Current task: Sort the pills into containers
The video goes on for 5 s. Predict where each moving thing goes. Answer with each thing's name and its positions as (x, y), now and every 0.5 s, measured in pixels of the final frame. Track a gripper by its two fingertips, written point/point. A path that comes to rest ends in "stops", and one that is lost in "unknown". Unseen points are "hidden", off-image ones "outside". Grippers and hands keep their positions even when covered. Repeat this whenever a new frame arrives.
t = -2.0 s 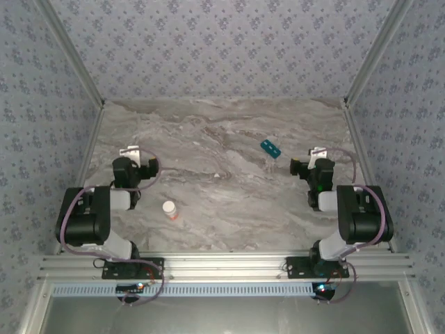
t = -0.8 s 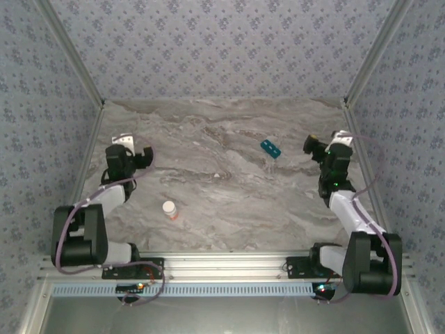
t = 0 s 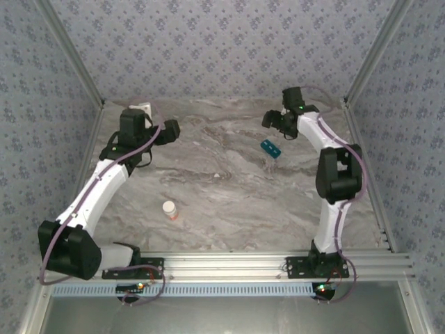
teal pill organizer: (270, 149) (270, 149) (267, 151) (264, 153) (262, 154) (262, 155) (257, 154) (242, 150) (233, 150) stops
robot's left gripper: (150, 130)/(173, 125) (164, 136)/(187, 132) (164, 136)/(187, 133) (165, 137)/(188, 133) (165, 136)/(188, 133) (165, 137)/(188, 134) (167, 138)/(190, 134) (193, 145)/(209, 134) (215, 143)/(228, 130) (222, 144)/(234, 130) (224, 145)/(236, 132)
robot's right gripper: (268, 124)/(286, 131) (262, 134)/(279, 141) (253, 144)/(270, 151) (255, 148)/(273, 152) (253, 153)/(267, 156) (257, 155)/(266, 157) (255, 153)/(264, 154) (238, 151)/(246, 150) (228, 156)/(235, 154) stops

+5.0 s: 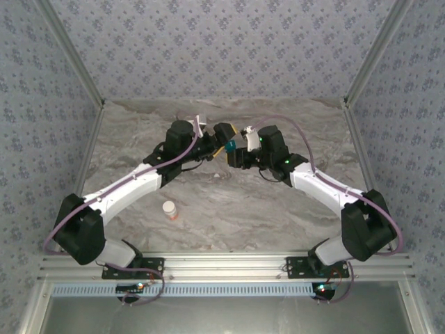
teal pill organizer: (232, 151) (232, 151) (231, 151) (231, 157) (232, 172) (232, 180) (233, 178) (236, 173) stops
robot's left gripper: (224, 145)/(236, 132) (226, 146)/(238, 132) (227, 145)/(239, 131) (221, 141)/(235, 128) (182, 146)/(197, 131) (182, 146)/(197, 132) (183, 146)/(198, 131) (183, 144)/(200, 131) (200, 148)/(224, 153) (208, 164)/(228, 177) (214, 166)/(232, 179)
robot's right gripper: (226, 157)/(233, 155) (226, 157)/(233, 156) (226, 156)/(233, 155) (228, 158)/(235, 156) (229, 178)/(236, 175) (227, 186)/(239, 178) (238, 191)/(254, 182) (259, 163)/(277, 162) (248, 160)/(265, 161) (242, 166)/(259, 167) (240, 169)/(258, 170)

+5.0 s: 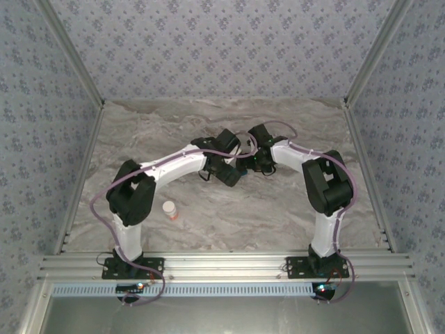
orange pill bottle with white cap: (170, 210) (170, 210) (170, 210) (170, 210) (170, 210) (170, 210) (170, 210) (170, 210) (170, 210) (170, 210) (202, 181)
robot's left gripper: (214, 166)/(232, 179) (215, 166)/(233, 180) (215, 167)/(233, 181) (212, 165)/(230, 179) (207, 158)/(226, 170) (205, 158)/(224, 169) (206, 144)/(227, 153) (155, 139)/(179, 134) (122, 157)/(140, 142) (123, 160)/(140, 144) (127, 158)/(143, 143)
robot's right gripper: (240, 169)/(258, 170) (240, 169)/(257, 170) (240, 169)/(257, 170) (240, 169)/(257, 170) (240, 169)/(257, 170) (240, 169)/(257, 170) (239, 164)/(256, 165) (217, 159)/(235, 156) (167, 197)/(183, 185) (162, 217)/(175, 204) (169, 210)/(174, 204)

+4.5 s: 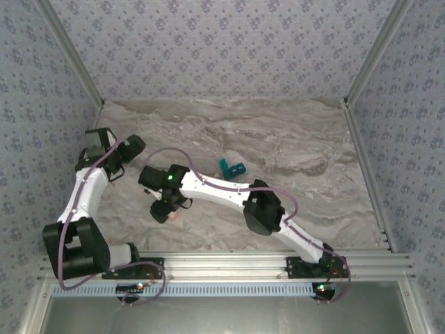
orange pill bottle with white cap: (170, 210) (202, 181) (235, 152) (251, 136) (241, 144) (236, 150) stops
robot's left gripper: (123, 160)/(140, 144) (126, 158)/(142, 143) (160, 150)/(181, 144) (207, 149)/(223, 164) (225, 146)/(236, 167) (229, 146)/(239, 165) (230, 147)/(239, 165) (231, 146)/(240, 161) stops
robot's right gripper: (162, 217)/(175, 204) (168, 210)/(174, 205) (220, 152)/(228, 150) (252, 132)/(259, 134) (239, 141)/(246, 142) (234, 149)/(241, 150) stops

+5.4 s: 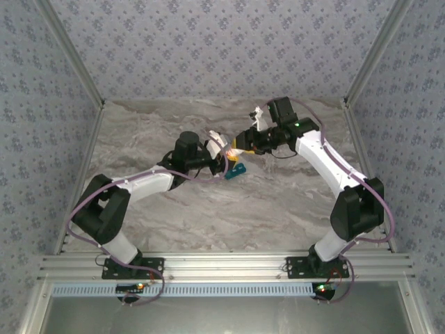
robot's right gripper: (234, 147)/(240, 149) (234, 145)/(243, 149) (255, 134)/(267, 141) (242, 135)/(254, 142) (234, 135)/(244, 140) (236, 139)/(243, 141) (246, 130)/(256, 134) (240, 134)/(251, 141) (236, 135)/(245, 140) (237, 140)/(245, 141) (246, 132)/(256, 137)

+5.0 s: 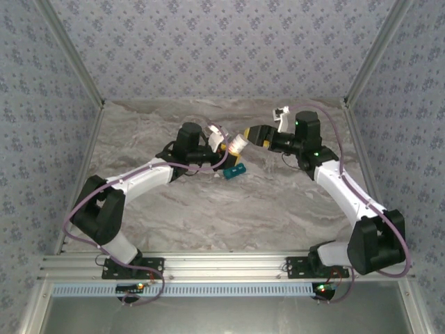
robot's right gripper: (245, 133)/(255, 137) (234, 132)/(244, 138) (237, 136)/(242, 139) (243, 136)/(252, 138) (239, 133)/(249, 139) (237, 136)/(242, 139) (237, 141)/(246, 142) (244, 137)/(253, 141) (235, 133)/(243, 137) (238, 135)/(243, 136) (242, 132)/(246, 132)

